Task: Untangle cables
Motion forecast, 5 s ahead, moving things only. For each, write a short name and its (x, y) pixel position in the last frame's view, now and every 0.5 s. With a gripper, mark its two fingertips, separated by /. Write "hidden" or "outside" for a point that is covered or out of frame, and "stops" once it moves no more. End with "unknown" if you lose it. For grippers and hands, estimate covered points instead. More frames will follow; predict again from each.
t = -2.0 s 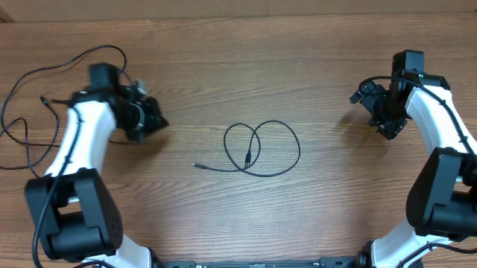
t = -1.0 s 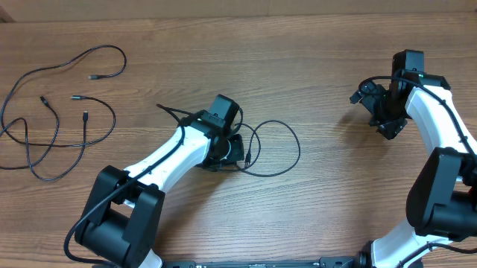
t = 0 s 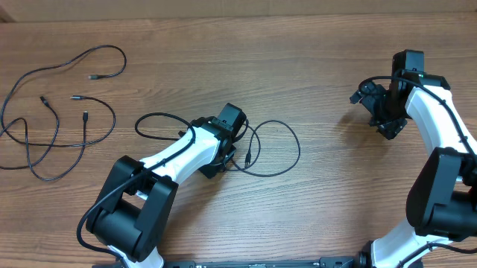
short black looped cable: (256, 151) (261, 150) (264, 149) (264, 148) (265, 147) (266, 145) (263, 144) stops
robot's left gripper: (209, 168)/(217, 159) (226, 150)/(229, 148) (225, 148)/(246, 142) (234, 156)/(254, 152) (249, 150)/(251, 150) (250, 152)/(253, 152) (248, 151)/(250, 151) (242, 149)/(246, 148) (247, 151)/(248, 150) stops

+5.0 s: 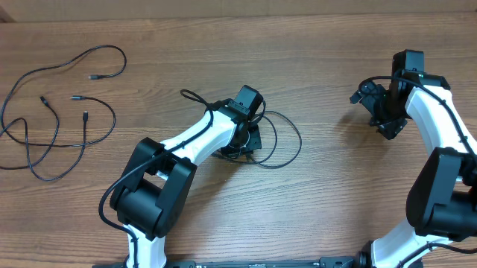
short black looped cable: (262, 142) (267, 139) (272, 120) (252, 57) (191, 53) (140, 74) (89, 94) (88, 103) (98, 109) stops
robot's left gripper: (248, 151)/(248, 151) (256, 154)/(256, 154) (263, 121)/(263, 121) (216, 55)/(216, 55) (145, 63)/(145, 63) (94, 67)/(94, 67) (62, 98)/(62, 98) (75, 107)/(78, 102) (72, 114)/(82, 96) (76, 111)/(88, 95) (82, 127)/(93, 115)

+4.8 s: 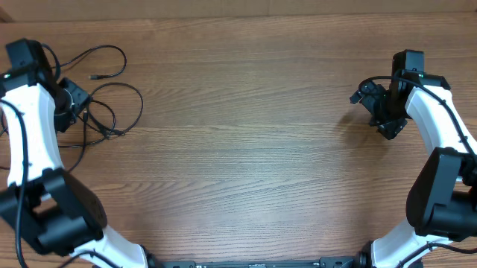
short black looped cable: (102, 110) (98, 113) (90, 121) (84, 127) stops
robot's left gripper: (72, 121)/(86, 105) (83, 126)/(83, 126) (43, 157)/(45, 153) (58, 150)/(64, 132) (99, 132)/(120, 105) (143, 120)/(171, 101) (169, 119)/(202, 108) (181, 120)/(214, 112) stops

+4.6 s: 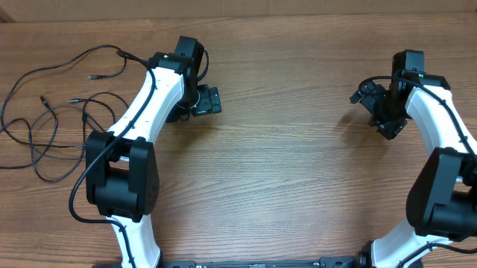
robot's left gripper: (181, 118)/(214, 111) (185, 118)/(219, 111) (203, 103)/(242, 100) (207, 89)/(245, 87) (217, 76)/(252, 82) (192, 108)/(227, 116) (162, 134)/(196, 137) (155, 153)/(189, 154) (148, 163)/(183, 163) (139, 156)/(178, 159) (137, 156)/(177, 159)

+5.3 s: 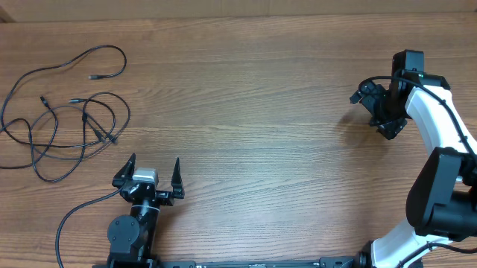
robot's right gripper: (353, 104)/(378, 129) (353, 104)/(378, 129) (354, 103)/(378, 128) (382, 73)/(408, 102) (419, 82)/(448, 110) (410, 105)/(439, 133) (388, 144)/(416, 170) (366, 173)/(392, 195) (353, 182)/(381, 198) (356, 176)/(383, 188) (365, 153)/(406, 140)

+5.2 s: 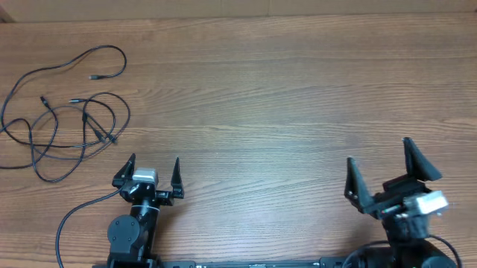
robot's right gripper: (353, 158)/(404, 139) (334, 153)/(377, 140) (345, 151)/(387, 148) stops

